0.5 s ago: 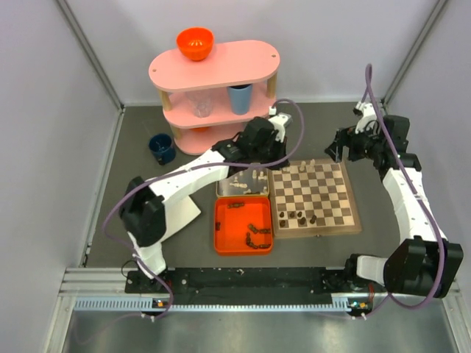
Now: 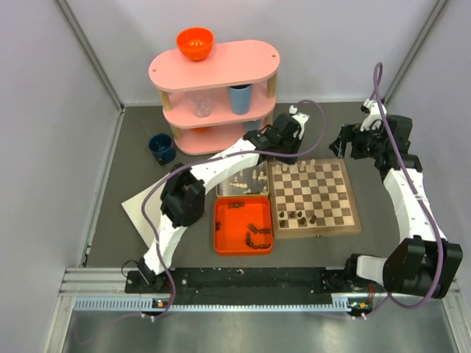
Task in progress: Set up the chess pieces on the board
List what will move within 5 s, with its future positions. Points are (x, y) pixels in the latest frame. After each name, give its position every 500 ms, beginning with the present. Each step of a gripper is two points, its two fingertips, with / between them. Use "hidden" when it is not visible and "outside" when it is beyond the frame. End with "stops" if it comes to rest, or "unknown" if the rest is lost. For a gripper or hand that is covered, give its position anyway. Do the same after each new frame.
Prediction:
robot's left gripper: (295, 159)/(295, 160) (297, 161)/(297, 161) (295, 164)/(295, 164) (294, 164)/(294, 164) (293, 164)/(296, 165) (292, 163)/(297, 166) (291, 162)/(298, 166) (291, 162)/(298, 166) (292, 155)/(299, 159) (269, 137)/(283, 144) (184, 133)/(212, 139)
robot's right gripper: (331, 146)/(352, 143) (331, 146)/(352, 143) (331, 146)/(352, 143) (331, 145)/(352, 142) (331, 145)/(352, 142) (331, 145)/(352, 142) (331, 145)/(351, 142) (330, 145)/(351, 143) (330, 145)/(351, 143) (329, 146)/(349, 142) (342, 145)/(363, 141)

